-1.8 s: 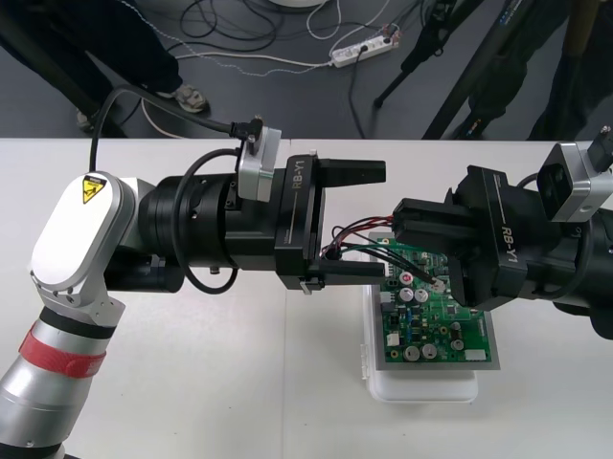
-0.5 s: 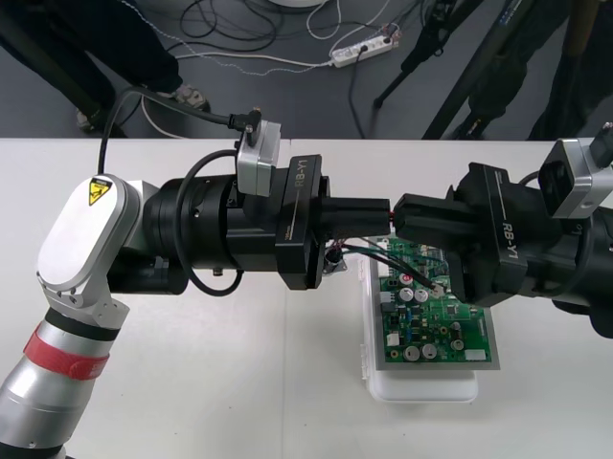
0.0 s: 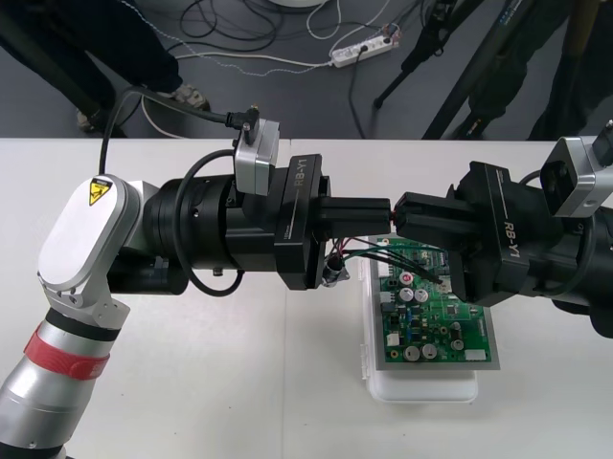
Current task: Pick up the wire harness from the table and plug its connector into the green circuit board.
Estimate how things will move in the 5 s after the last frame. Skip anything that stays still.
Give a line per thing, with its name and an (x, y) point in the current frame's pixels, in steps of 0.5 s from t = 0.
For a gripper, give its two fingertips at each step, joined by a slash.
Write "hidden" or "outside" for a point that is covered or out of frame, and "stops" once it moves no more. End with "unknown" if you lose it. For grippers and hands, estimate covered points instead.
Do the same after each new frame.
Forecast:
wire harness with black connector: (374, 247) (374, 245) (345, 246) (315, 246) (294, 247) (279, 248) (264, 249) (280, 262) (305, 282) (319, 299) (326, 306)
robot's left gripper: (384, 226)/(385, 223) (384, 223)/(384, 220) (371, 221)/(371, 218) (313, 221)/(313, 218) (282, 231)/(282, 229) (254, 242)/(254, 240) (250, 238)/(250, 236) (272, 253)/(272, 251) (301, 276)/(302, 274) (316, 298)/(316, 296) (331, 306)/(331, 304)
robot's right gripper: (399, 216)/(398, 205) (401, 251)/(399, 183) (420, 300)/(409, 209) (461, 340)/(443, 254) (501, 318)/(492, 242) (533, 323)/(522, 252) (563, 327)/(554, 258) (554, 337)/(549, 271) (536, 332)/(534, 270) (509, 329)/(508, 268) (509, 328)/(503, 267)

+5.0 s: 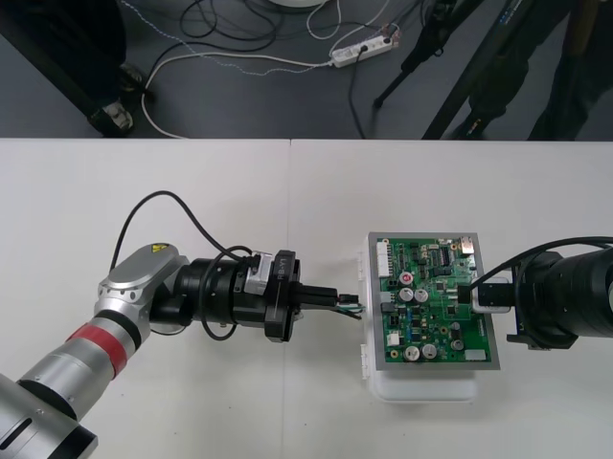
wire harness with black connector: (326, 306) (329, 308) (329, 309) (331, 312) (333, 312) (334, 313) stops
robot's left gripper: (331, 306)/(331, 304) (342, 305)/(342, 302) (346, 307)/(346, 305) (349, 314)/(349, 312) (352, 314)/(352, 312) (354, 317)/(354, 315) (355, 317)/(355, 314) (355, 315)/(355, 313) (358, 314)/(358, 312) (364, 313)/(364, 311) (365, 313)/(365, 311)
robot's right gripper: (509, 328)/(503, 267) (499, 329)/(495, 268) (491, 332)/(486, 272) (489, 334)/(484, 274) stops

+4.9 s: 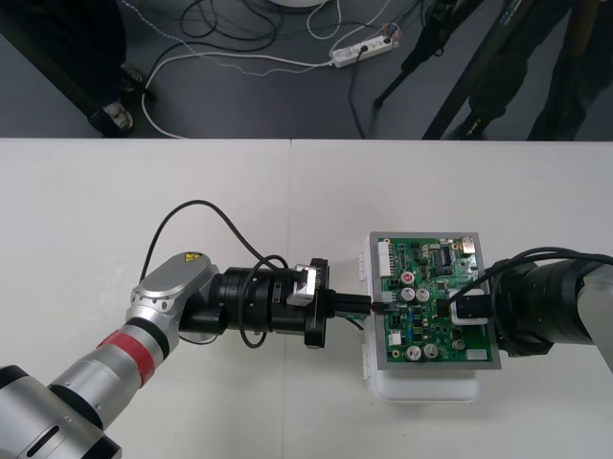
robot's left gripper: (365, 313)/(365, 311) (364, 313)/(364, 311) (355, 322)/(355, 285) (325, 317)/(327, 258) (270, 304)/(274, 246) (223, 298)/(235, 240) (185, 259)/(198, 198) (167, 248)/(183, 178) (147, 282)/(166, 207) (141, 304)/(161, 229) (138, 347)/(161, 269)
robot's right gripper: (489, 334)/(480, 274) (488, 334)/(480, 274) (486, 335)/(478, 275) (499, 334)/(490, 273) (546, 327)/(542, 267) (546, 304)/(545, 240) (537, 312)/(526, 242) (532, 295)/(522, 222) (541, 290)/(531, 217) (547, 318)/(530, 240) (563, 327)/(539, 246)

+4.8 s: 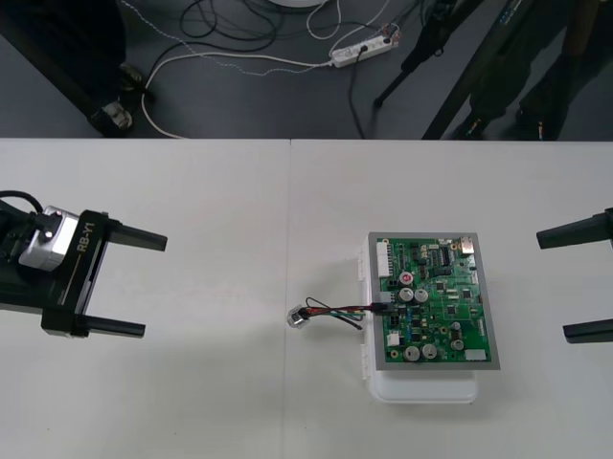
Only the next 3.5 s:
robot's left gripper: (139, 328)/(160, 252) (137, 353)/(160, 275) stops
robot's right gripper: (559, 323)/(537, 242) (563, 326)/(541, 246) (562, 331)/(542, 252) (559, 334)/(540, 256) stops

